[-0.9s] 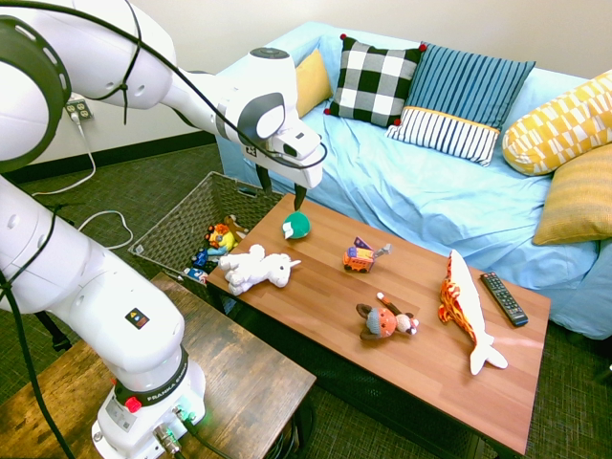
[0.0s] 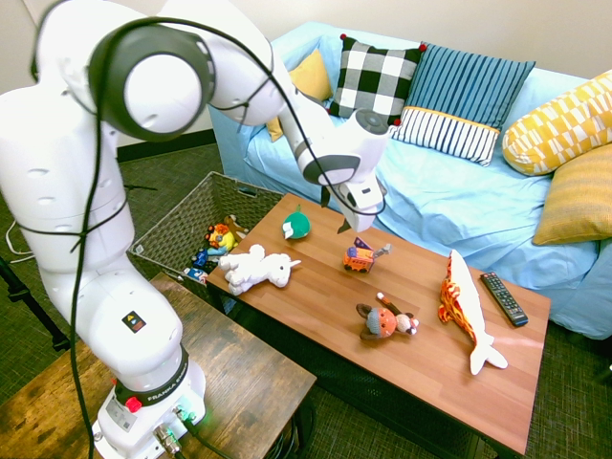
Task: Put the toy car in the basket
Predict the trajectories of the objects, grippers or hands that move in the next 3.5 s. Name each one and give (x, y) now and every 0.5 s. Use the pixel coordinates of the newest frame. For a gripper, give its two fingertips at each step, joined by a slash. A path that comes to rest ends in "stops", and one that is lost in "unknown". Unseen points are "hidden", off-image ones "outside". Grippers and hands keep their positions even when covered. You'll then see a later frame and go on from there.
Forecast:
orange toy crane truck: (362, 257) (362, 257) (362, 257) (360, 257) (336, 220) (259, 176) (226, 175) (222, 181)
gripper: (347, 233)/(334, 209) (366, 259)/(358, 237) (367, 272)/(359, 252) (366, 268)/(360, 254) (364, 248)/(360, 238) (256, 171)/(251, 164) (232, 189)/(228, 184) (235, 179)/(229, 172)

